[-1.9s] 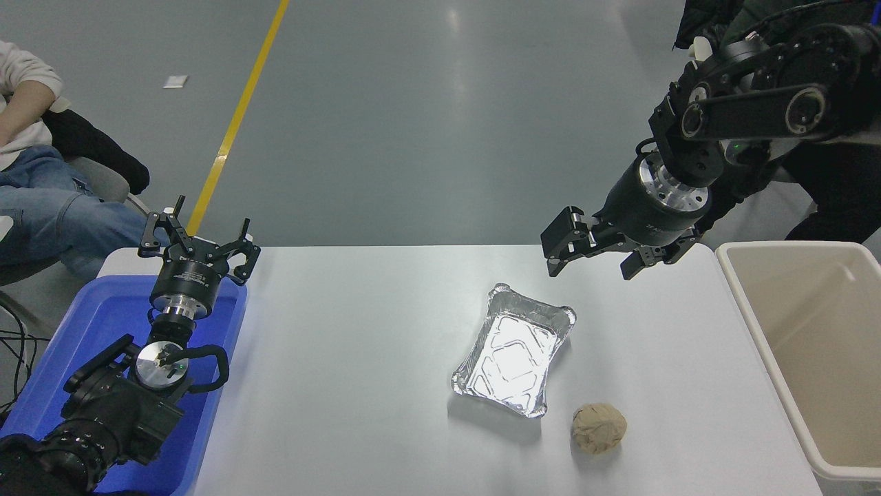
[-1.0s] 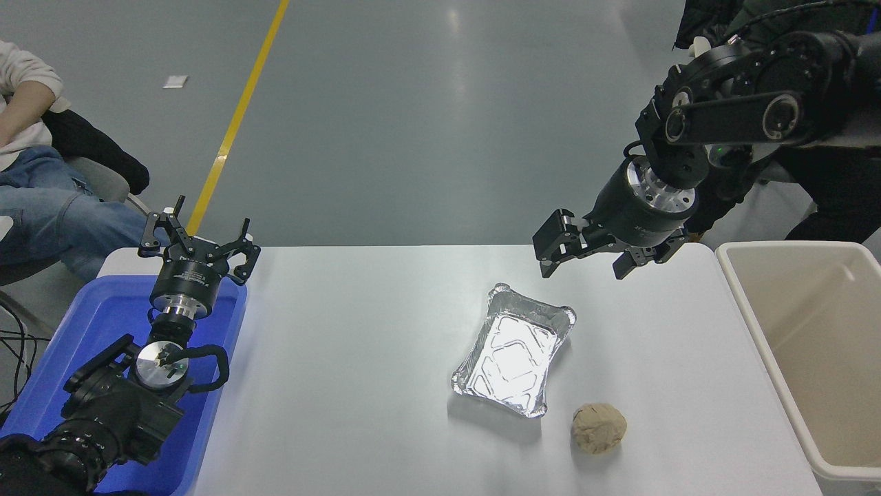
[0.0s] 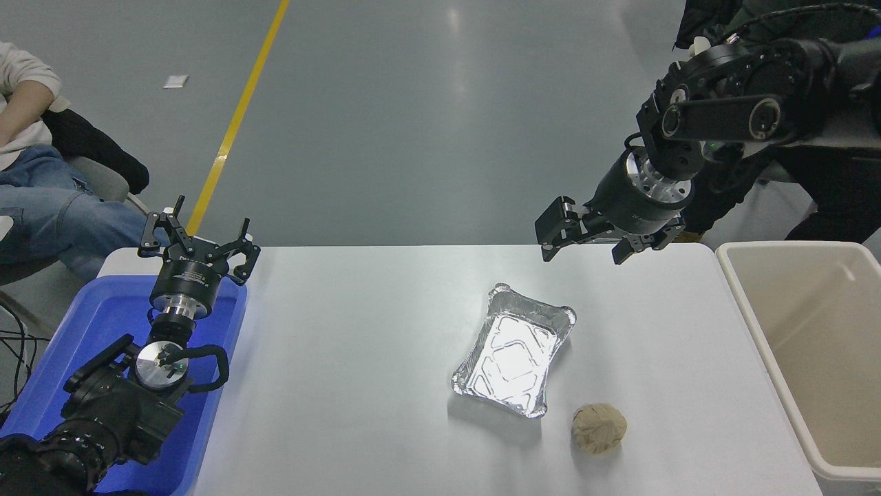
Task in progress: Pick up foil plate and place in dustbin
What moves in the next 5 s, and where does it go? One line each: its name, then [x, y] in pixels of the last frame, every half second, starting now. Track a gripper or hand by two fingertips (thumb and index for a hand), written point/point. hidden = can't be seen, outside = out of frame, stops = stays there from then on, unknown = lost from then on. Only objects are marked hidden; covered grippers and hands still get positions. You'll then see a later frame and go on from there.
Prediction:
aluminium foil plate: [513, 351] [513, 351] [513, 351] [513, 351] [513, 351] [513, 351] [513, 351] [511, 354] [534, 302] [575, 225] [609, 169]
robot's right gripper: [533, 279]/[597, 283] [506, 274]/[568, 281] [500, 298]/[555, 315] [516, 344]/[566, 366] [520, 373]/[567, 397] [514, 386]/[556, 405] [522, 400]/[531, 403] [525, 404]/[525, 404] [543, 356]/[543, 356] [597, 261]/[597, 261] [637, 213]/[637, 213]

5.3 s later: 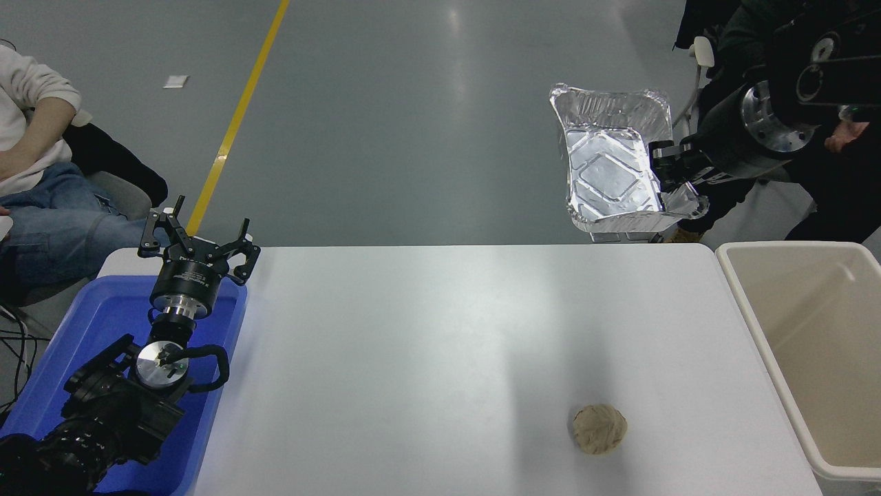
aluminium foil plate: [618, 161] [704, 105] [842, 117] [873, 224] [867, 325] [858, 346] hidden hidden hidden hidden hidden
human hand on the left: outside outside [803, 87]/[808, 96] [798, 94]/[807, 105] [798, 98]/[801, 114] [797, 95]/[804, 112] [799, 95]/[802, 105] [797, 91]/[796, 103] [797, 90]/[793, 102] outside outside
human hand on the right: [826, 143]/[836, 149] [863, 168]/[864, 184] [854, 199]/[864, 205] [854, 183]/[851, 203] stops
robot's right gripper: [649, 206]/[649, 206] [731, 153]/[731, 153] outside outside outside outside outside outside [762, 88]/[817, 116] [613, 128]/[673, 136] [570, 228]/[632, 222]

